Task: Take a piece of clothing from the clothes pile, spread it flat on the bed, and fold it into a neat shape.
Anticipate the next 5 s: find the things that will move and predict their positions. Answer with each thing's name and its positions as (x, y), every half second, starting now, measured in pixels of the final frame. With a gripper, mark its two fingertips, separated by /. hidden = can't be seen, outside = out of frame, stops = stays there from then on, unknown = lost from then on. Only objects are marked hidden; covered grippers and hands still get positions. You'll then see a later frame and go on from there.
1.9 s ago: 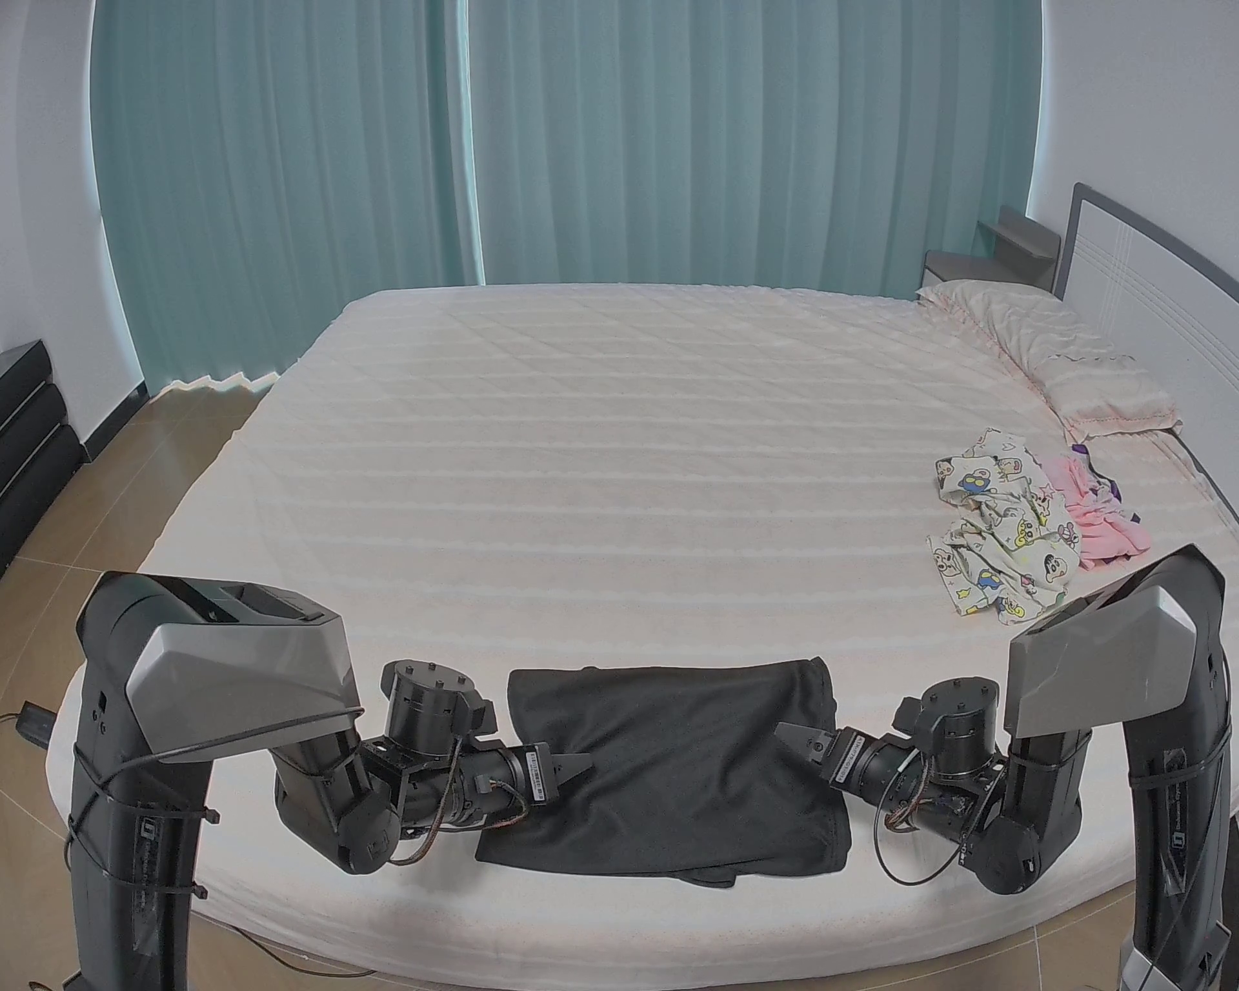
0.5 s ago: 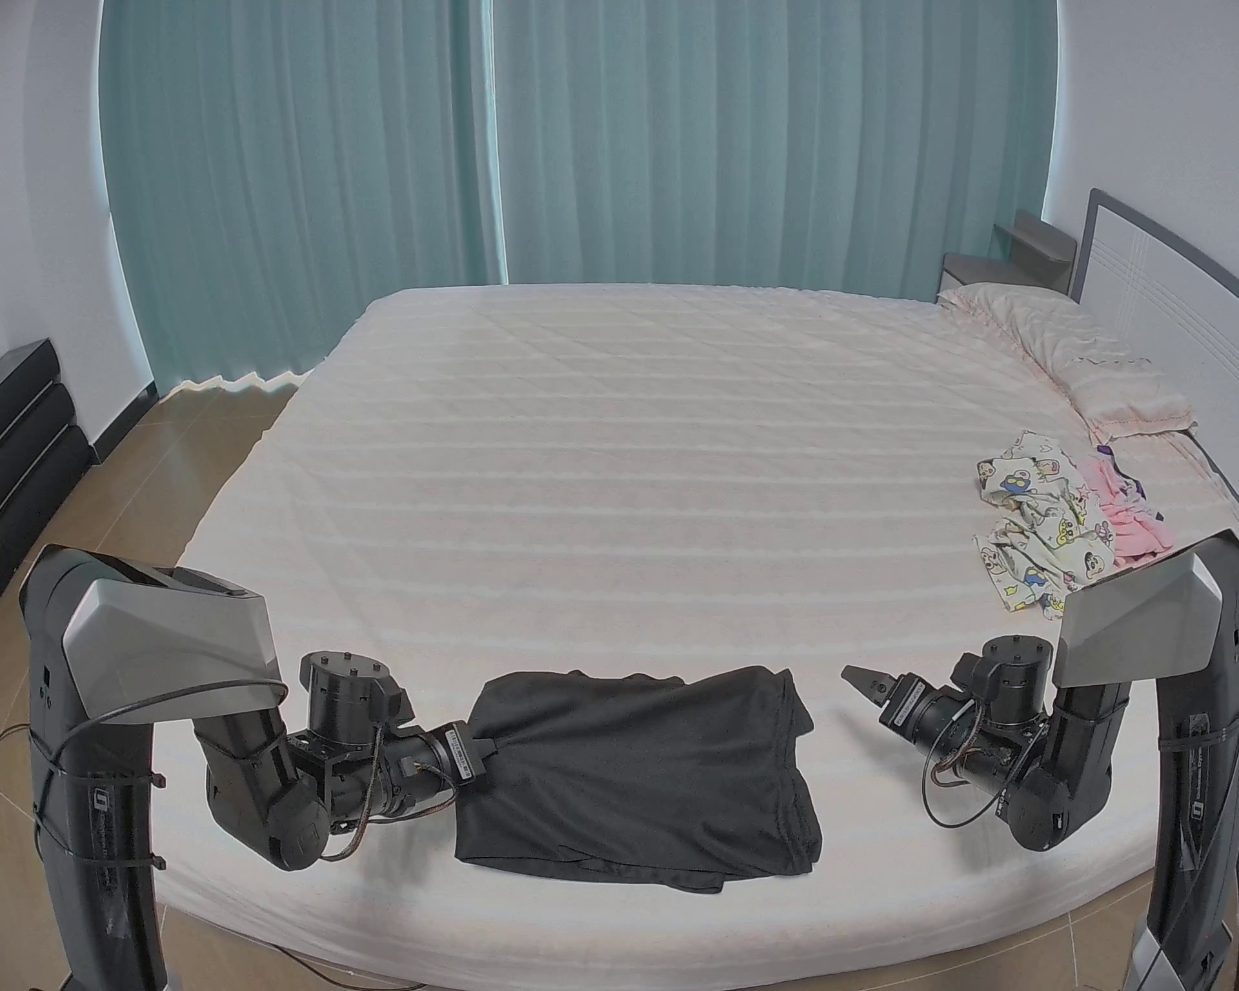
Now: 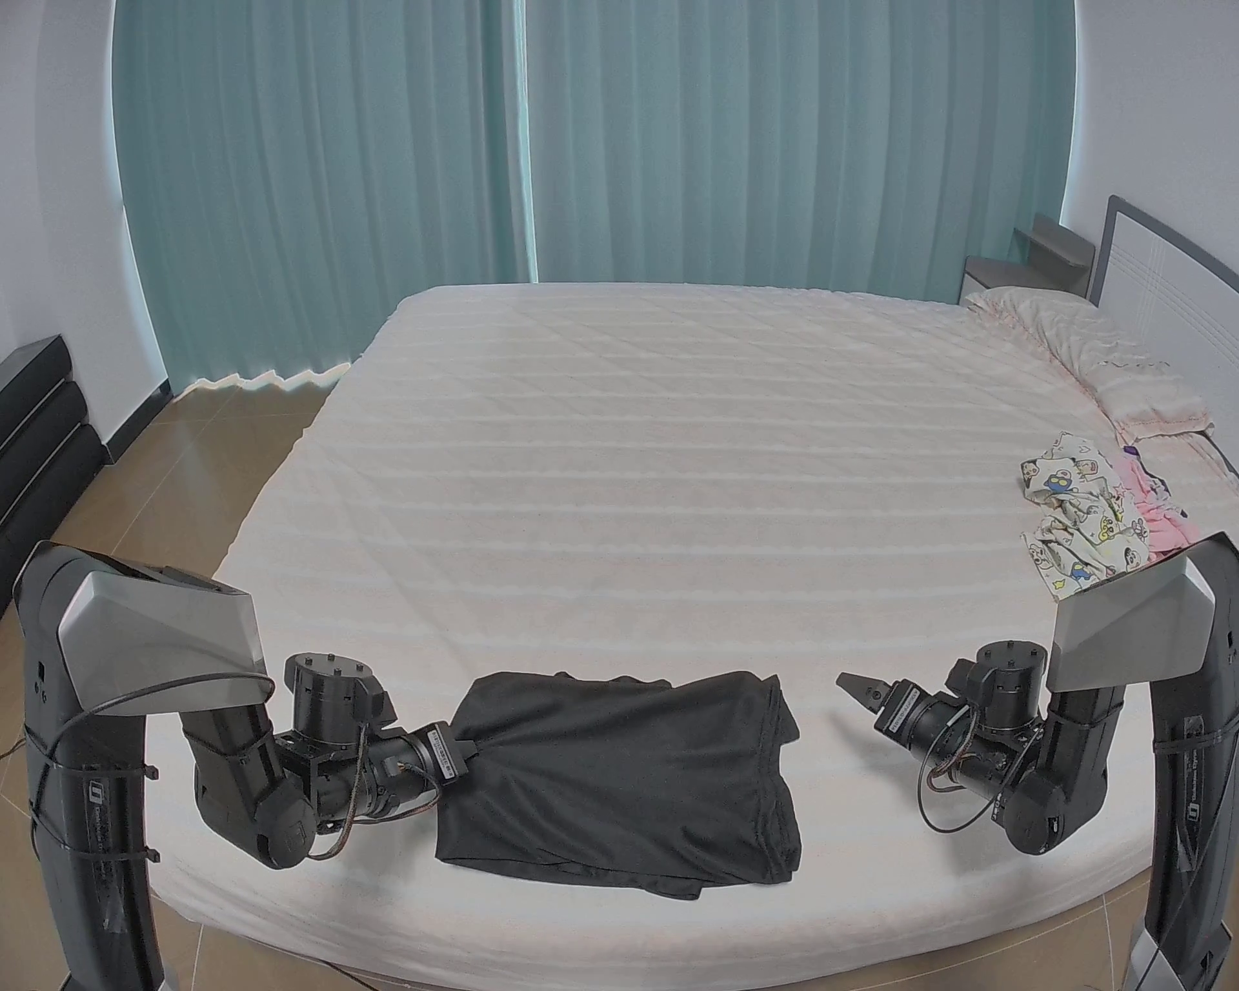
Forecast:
robot's left gripper: (466, 748)/(471, 746) (434, 769)/(489, 746) (389, 783)/(442, 733) (376, 775)/(426, 722) stops
robot's right gripper: (843, 676)/(894, 712) (840, 681)/(891, 716) (768, 805)/(831, 814) (761, 866)/(789, 864) (790, 887)/(796, 886) (782, 858)/(851, 843) (759, 696)/(822, 713) (758, 688)/(788, 699) (788, 678)/(791, 680) (778, 658)/(827, 686) (742, 682)/(793, 705)

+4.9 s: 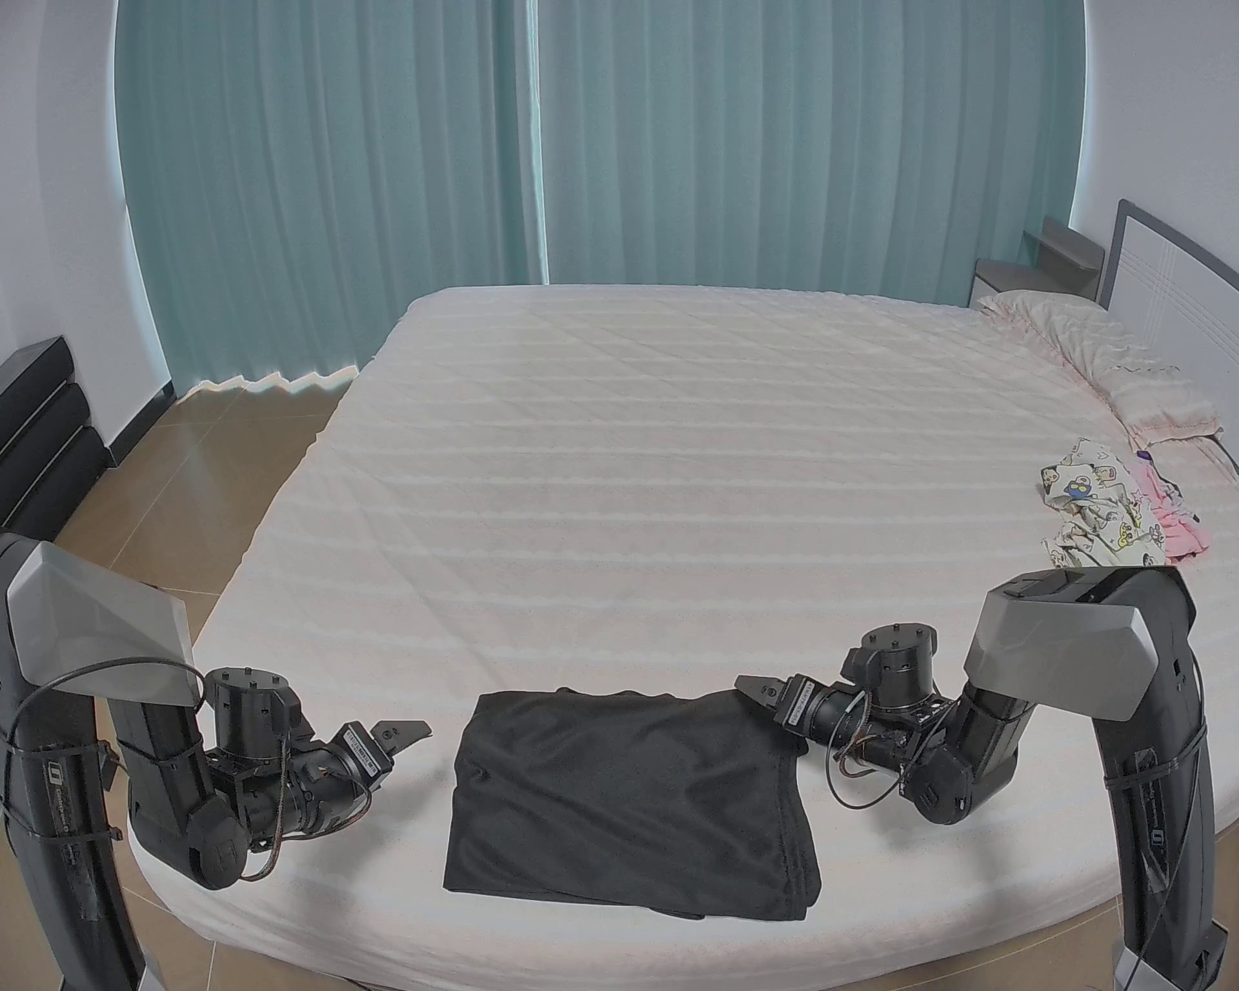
robot's left gripper: (376, 782)/(427, 729) (376, 782)/(427, 729) (376, 782)/(426, 730) (376, 783)/(427, 731) (376, 783)/(427, 731) (377, 784)/(427, 732) (375, 784)/(426, 732) (345, 719)/(399, 672) (256, 669)/(303, 626) (173, 739)/(220, 727) (114, 810)/(172, 844)
robot's right gripper: (742, 678)/(801, 706) (785, 680)/(788, 682) (789, 678)/(792, 680) (748, 681)/(806, 711) (770, 693)/(774, 695) (778, 680)/(782, 682) (772, 653)/(827, 686) (870, 610)/(920, 650) (1007, 578)/(1052, 619) (1120, 644)/(1157, 668) (1156, 799)/(1202, 776)

